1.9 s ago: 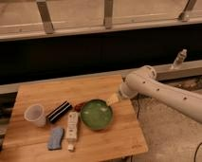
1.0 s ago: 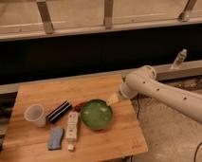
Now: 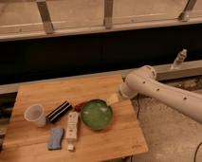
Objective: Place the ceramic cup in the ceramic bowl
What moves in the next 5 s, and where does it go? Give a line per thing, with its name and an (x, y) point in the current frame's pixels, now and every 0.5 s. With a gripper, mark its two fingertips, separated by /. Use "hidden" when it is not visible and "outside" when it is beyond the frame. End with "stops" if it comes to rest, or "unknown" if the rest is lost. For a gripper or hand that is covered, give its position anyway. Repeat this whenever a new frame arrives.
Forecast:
robot's right gripper: (107, 103)/(124, 94) (105, 100)/(122, 91) (87, 97)/(103, 85) (87, 97)/(103, 85) (79, 96)/(93, 81) (57, 96)/(68, 77) (56, 96)/(67, 77) (46, 97)/(56, 77) (42, 105)/(50, 86) (34, 112)/(43, 92) (31, 114)/(40, 94)

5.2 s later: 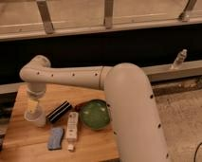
translucent white cup: (35, 115) (35, 115) (35, 115) (34, 116) (26, 105) (40, 100) (55, 95) (63, 95) (70, 95) (84, 96) (92, 99)
robot's right gripper: (32, 114)/(40, 94) (31, 115)/(40, 96) (33, 117)/(39, 104) (34, 112)/(36, 110) (27, 102)/(28, 101) (37, 90)/(38, 89) (57, 89)/(58, 88) (67, 91)/(68, 90) (68, 90)/(69, 89) (85, 90)/(86, 89) (96, 97)/(97, 96)

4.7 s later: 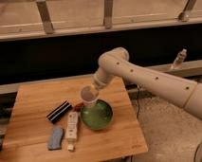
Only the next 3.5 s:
translucent white cup: (89, 96) (94, 101) (93, 102) (93, 102) (98, 106) (97, 107) stops
robot's right gripper: (91, 92)/(92, 91) (96, 98)/(97, 97) (96, 98)/(97, 97) (96, 98)/(96, 97) (101, 102)/(102, 101) (96, 107)/(105, 100) (93, 108)/(107, 97) (97, 103)/(112, 92)

